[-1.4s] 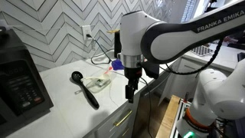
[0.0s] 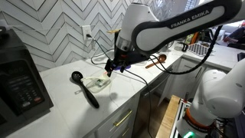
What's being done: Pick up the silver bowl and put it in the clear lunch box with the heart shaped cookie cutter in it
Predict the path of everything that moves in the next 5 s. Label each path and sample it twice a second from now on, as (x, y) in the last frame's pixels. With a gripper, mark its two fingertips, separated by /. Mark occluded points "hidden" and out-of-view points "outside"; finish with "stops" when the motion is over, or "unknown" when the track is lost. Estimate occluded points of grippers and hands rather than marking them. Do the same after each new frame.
gripper: (121, 72)/(109, 76) (123, 58)/(112, 58) (126, 51)/(114, 47) (136, 39)/(126, 33) (136, 38)/(126, 31) (139, 33)/(133, 25) (141, 33)/(137, 25) (137, 34)/(134, 27) (134, 32)/(132, 28) (131, 32)/(130, 29) (131, 33)/(130, 31)

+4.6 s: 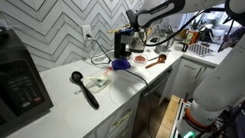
wooden spoon: (118, 30) (118, 29) (119, 28) (126, 28) (133, 29) (140, 30) (144, 35) (145, 41) (144, 46) (138, 51) (137, 56)
small silver bowl: (126, 30) (126, 30) (126, 29) (133, 29) (140, 29) (147, 29) (151, 34) (152, 41) (150, 46) (144, 51) (143, 56)
gripper: (131, 32)/(130, 29) (130, 33)/(130, 32) (130, 32)/(130, 31) (137, 26)/(137, 26) (147, 27)/(147, 27) (153, 32)/(153, 32) (156, 36)/(156, 36) (157, 43)/(157, 43) (155, 49)/(155, 48) (148, 53)/(148, 53) (146, 58)/(146, 58)

